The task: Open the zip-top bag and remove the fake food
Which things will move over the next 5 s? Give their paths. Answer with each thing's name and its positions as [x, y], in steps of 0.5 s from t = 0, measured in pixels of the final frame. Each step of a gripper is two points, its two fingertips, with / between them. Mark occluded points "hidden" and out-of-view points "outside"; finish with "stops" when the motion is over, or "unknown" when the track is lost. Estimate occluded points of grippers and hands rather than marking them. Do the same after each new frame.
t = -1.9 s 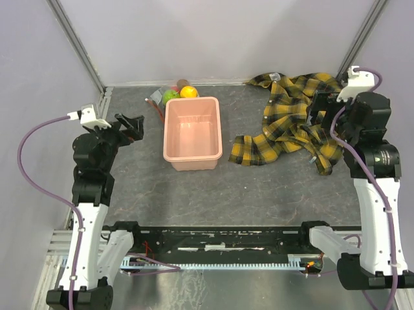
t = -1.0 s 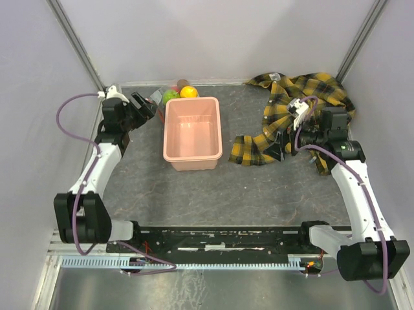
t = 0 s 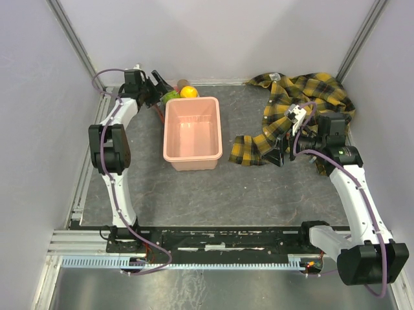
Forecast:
clear zip-top bag of fake food: [171, 101] [176, 101] [171, 103] [171, 102] [171, 102] [172, 103] [152, 111] [137, 139] [142, 157] [155, 161] [181, 166]
pink plastic bin: [192, 133] [193, 134] [193, 134] [193, 134] [193, 134] [193, 134] [194, 139] [195, 144] [195, 145] [187, 124] [182, 110]
robot's left gripper: [161, 100]/[173, 90] [167, 100]/[176, 95] [158, 105]/[158, 105] [150, 124]/[156, 120] [158, 130]/[163, 121] [162, 119]/[162, 119] [147, 116]/[147, 116] [131, 129]/[131, 129] [130, 136]/[130, 136] [143, 143]/[143, 143] [188, 147]/[188, 147]
robot's right gripper: [261, 155]/[272, 142] [261, 155]/[273, 142] [262, 155]/[273, 142] [261, 156]/[273, 142] [260, 156]/[270, 143] [259, 159]/[268, 146] [259, 159]/[267, 146] [258, 161]/[265, 147] [231, 197]/[228, 187] [213, 156]/[214, 152] [218, 106]/[223, 103]

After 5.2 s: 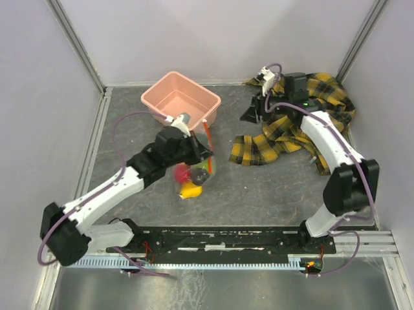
clear zip-top bag of fake food: [194, 168] [231, 162] [240, 156] [242, 157] [244, 166] [261, 183] [257, 187] [257, 187] [256, 188] [252, 181] [244, 172]
robot's left gripper: [212, 153]/[212, 153] [250, 138]/[250, 138] [257, 132]/[257, 132] [248, 135]/[261, 131] [210, 146]/[228, 154] [202, 147]/[216, 156] [204, 155]/[216, 170] [225, 151]/[227, 171] [234, 168]/[233, 170] [231, 162]/[231, 162] [228, 155]/[228, 155]
robot's right gripper: [239, 118]/[245, 113] [259, 161]/[266, 147] [260, 147]/[270, 139] [262, 145]/[262, 145] [261, 157]/[261, 157] [253, 154]/[253, 154] [261, 171]/[261, 171] [266, 175]/[266, 175] [266, 176]/[266, 176] [266, 172]/[265, 163] [260, 170]/[259, 146]

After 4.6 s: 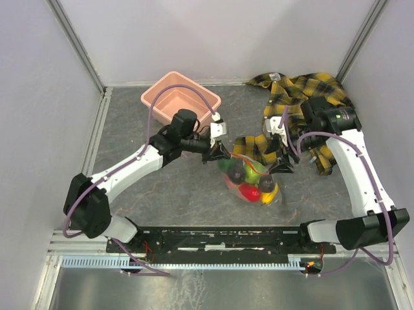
clear zip-top bag of fake food: [250, 178] [242, 169] [238, 162] [240, 168] [243, 174] [246, 174] [249, 176] [252, 180] [246, 178] [232, 177] [234, 176]
robot's left gripper: [231, 158]/[231, 158] [229, 153]/[229, 153] [233, 153]/[233, 153] [233, 157]/[233, 157] [235, 158]/[235, 158] [237, 156]/[237, 156] [223, 145]/[230, 165] [211, 152]/[218, 169] [221, 159]/[223, 165] [225, 161]/[225, 161] [230, 158]/[230, 158]
robot's right gripper: [267, 172]/[264, 153] [254, 170]/[254, 148] [248, 152]/[250, 130] [253, 156]/[247, 129] [247, 163]/[241, 144] [246, 159]/[246, 158] [254, 159]/[254, 159] [256, 163]/[256, 163] [256, 163]/[256, 163] [256, 165]/[255, 151] [236, 164]/[232, 148]

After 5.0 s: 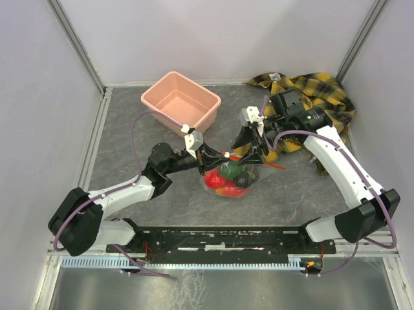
clear zip-top bag of fake food: [234, 176] [234, 177] [234, 177] [234, 178] [234, 178] [234, 178] [237, 177] [243, 175] [247, 173] stops
robot's right gripper: [236, 164]/[231, 148] [226, 159]/[224, 147] [227, 162]/[226, 154] [227, 161]/[226, 155] [227, 161]/[227, 157] [230, 159]/[230, 158] [237, 157]/[237, 156] [244, 157]/[244, 156] [251, 154]/[251, 153] [256, 155]/[256, 154] [259, 156]/[259, 155]

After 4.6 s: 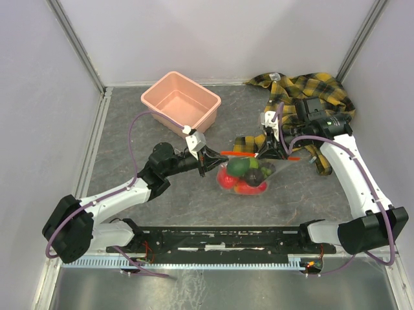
robot's right gripper: [257, 155]/[257, 154] [260, 157]/[260, 155] [264, 158]/[264, 157] [267, 158]/[267, 157] [271, 159]/[271, 158] [274, 159]/[275, 158] [277, 159]/[277, 158] [281, 159]/[281, 158] [284, 160]/[285, 159] [288, 159]/[288, 158] [292, 159]/[292, 158]

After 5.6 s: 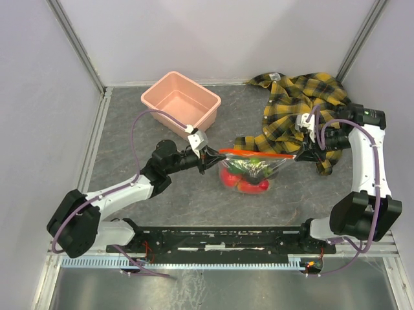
clear zip-top bag of fake food: [250, 170] [254, 162] [252, 165] [251, 167] [251, 168] [247, 169] [243, 170] [239, 170] [246, 166] [261, 159] [272, 153]
robot's left gripper: [226, 155]/[226, 155] [243, 138]/[243, 138] [244, 143]/[244, 143] [242, 148]/[242, 148] [241, 149]/[241, 149] [229, 137]/[234, 148] [196, 156]/[206, 161] [213, 176]/[225, 174] [227, 159]/[227, 159] [274, 110]/[274, 110] [231, 178]/[231, 178]
robot's right gripper: [295, 158]/[295, 157] [291, 155]/[293, 137] [267, 172]/[271, 154] [262, 167]/[267, 155] [259, 169]/[262, 162] [257, 157]/[257, 157] [240, 164]/[240, 164] [233, 163]/[233, 163] [242, 153]/[242, 153] [298, 97]/[298, 97] [263, 162]/[263, 162]

